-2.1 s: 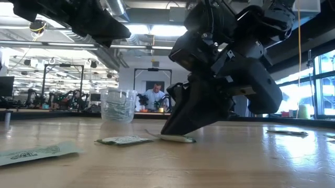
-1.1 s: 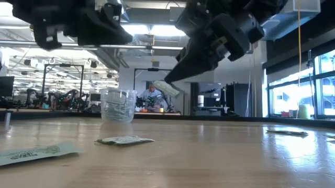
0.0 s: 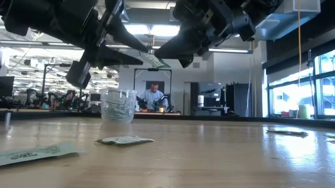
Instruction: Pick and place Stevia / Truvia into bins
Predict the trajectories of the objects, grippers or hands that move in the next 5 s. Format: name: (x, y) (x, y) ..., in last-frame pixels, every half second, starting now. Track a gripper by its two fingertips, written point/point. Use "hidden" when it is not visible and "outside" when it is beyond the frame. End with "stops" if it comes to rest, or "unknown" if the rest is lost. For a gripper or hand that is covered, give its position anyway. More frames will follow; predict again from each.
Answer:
green sweetener packet: (155, 60) (153, 57) (153, 53) (146, 61) (140, 69) (125, 88) (115, 98) stops
green sweetener packet: (287, 133) (287, 133) (287, 133) (287, 133) (287, 133) (287, 133) (287, 133) (286, 132) (284, 132) (268, 123) (227, 93)
robot's left gripper: (147, 52)/(143, 62) (149, 45)/(145, 56) (148, 48)/(146, 52) (147, 51)/(147, 51) (136, 59)/(136, 59) (122, 83)/(122, 83) (121, 81)/(121, 84) (124, 64)/(124, 65) (124, 63)/(124, 63) (124, 63)/(124, 63) (142, 56)/(141, 57)
robot's right gripper: (157, 55)/(157, 55) (156, 53)/(156, 53) (155, 51)/(155, 51) (159, 45)/(157, 50) (207, 61)/(204, 67) (215, 71)/(211, 76) (253, 106)/(248, 107) (268, 122)/(266, 122) (275, 134)/(273, 133) (273, 134)/(272, 134) (206, 79)/(206, 79)

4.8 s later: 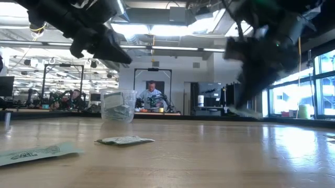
green sweetener packet: (245, 112) (199, 65) (187, 59) (186, 62) (175, 55) (163, 48) (126, 65) (118, 83) (116, 89) (116, 93) (117, 96)
robot's left gripper: (130, 62)/(129, 63) (158, 50)/(155, 57) (174, 51)/(172, 59) (179, 53)/(177, 62) (177, 58)/(177, 58) (158, 45)/(158, 45) (123, 60)/(123, 60) (111, 85)/(111, 85) (110, 89)/(110, 89) (110, 89)/(111, 88) (124, 68)/(126, 67)
robot's right gripper: (239, 111)/(239, 111) (191, 62)/(191, 62) (181, 56)/(181, 56) (178, 59)/(178, 59) (178, 59)/(178, 59) (189, 70)/(188, 77) (213, 91)/(212, 97) (221, 87)/(219, 96) (221, 87)/(219, 96) (235, 96)/(231, 103) (280, 88)/(270, 95)

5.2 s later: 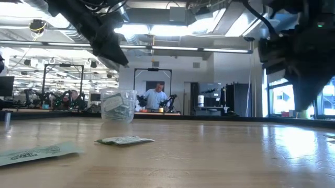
green sweetener packet: (332, 136) (332, 137) (333, 137) (321, 131) (292, 115) (243, 74) (194, 34) (181, 14) (178, 8) (173, 17) (168, 31)
robot's left gripper: (126, 65)/(127, 63) (126, 63)/(127, 62) (126, 63)/(127, 62) (126, 63)/(127, 62) (126, 63)/(127, 62) (142, 50)/(141, 49) (162, 53)/(158, 54) (173, 33)/(168, 32) (175, 8)/(170, 6) outside outside
robot's right gripper: (303, 108)/(298, 110) (323, 129)/(317, 128) (334, 143)/(329, 141) (334, 142)/(334, 142) (288, 111)/(288, 111) (193, 53)/(193, 53) (174, 13)/(174, 13) outside outside outside outside

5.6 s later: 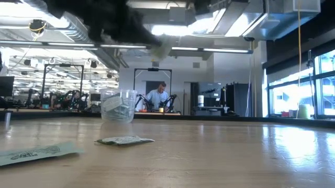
green sweetener packet: (162, 48) (139, 72) (119, 92) (116, 96) (116, 96) hidden hidden hidden hidden hidden (116, 96)
green sweetener packet: (124, 140) (124, 140) (124, 140) (124, 140) (124, 140) (124, 140) (124, 140) (126, 140) (128, 123) (131, 93) (130, 66)
robot's left gripper: (164, 39)/(164, 39) (130, 77)/(130, 77) (121, 86)/(121, 87) (131, 79)/(131, 80) (140, 80)/(137, 80) (137, 119)/(128, 121) (140, 117)/(134, 118) (139, 137)/(132, 140) (124, 146)/(122, 147) (126, 113)/(126, 113) (130, 57)/(130, 57)
robot's right gripper: outside (187, 14)/(178, 23) (188, 17)/(179, 25) (196, 31)/(187, 38) (203, 40)/(193, 47) (204, 42)/(194, 48) (205, 42)/(195, 49) (206, 44)/(196, 50) (207, 46)/(197, 52) (209, 48)/(199, 54) (210, 49)/(200, 55)

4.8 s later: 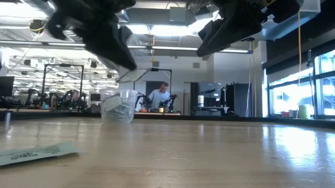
green sweetener packet: (133, 76) (123, 73) (114, 92) (112, 95) (111, 97) (111, 97) (111, 97) (111, 97) (111, 97) hidden (111, 97)
green sweetener packet: (37, 154) (37, 154) (37, 154) (37, 154) (37, 154) (37, 154) (37, 154) (37, 154) (41, 154) (45, 149) (43, 135)
robot's left gripper: (135, 69)/(135, 69) (122, 67)/(122, 67) (114, 86)/(114, 86) (112, 96)/(112, 96) (124, 77)/(124, 77) (124, 46)/(116, 40) (102, 105)/(90, 103) (84, 134)/(65, 134) (79, 158)/(62, 161) (66, 168)/(66, 168) (72, 113)/(71, 113)
robot's right gripper: (210, 49)/(200, 55) (210, 49)/(200, 55) (212, 51)/(201, 56) (212, 51)/(201, 57) (213, 53)/(203, 58) (217, 56)/(205, 61) stops

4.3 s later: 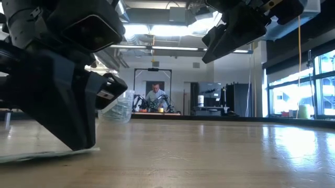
green sweetener packet: (45, 155) (44, 141) (66, 116) (104, 87) (118, 75) (116, 84) (115, 90) (113, 94) stops
robot's left gripper: (69, 168)/(62, 169) (57, 141)/(57, 141) (87, 89)/(87, 89) (121, 47)/(121, 47) (121, 62)/(121, 62) (119, 71)/(119, 71) (116, 83)/(116, 83) (115, 74)/(116, 74) (116, 38)/(116, 36) (102, 36)/(102, 35) (95, 41)/(96, 40)
robot's right gripper: (216, 56)/(206, 62) (216, 56)/(206, 62) (216, 56)/(206, 62) (216, 56)/(206, 62) (214, 61)/(204, 65) (217, 65)/(207, 69) (217, 66)/(208, 70) (222, 71)/(213, 75) (237, 51)/(232, 56) (256, 49)/(250, 55) (256, 52)/(254, 57)

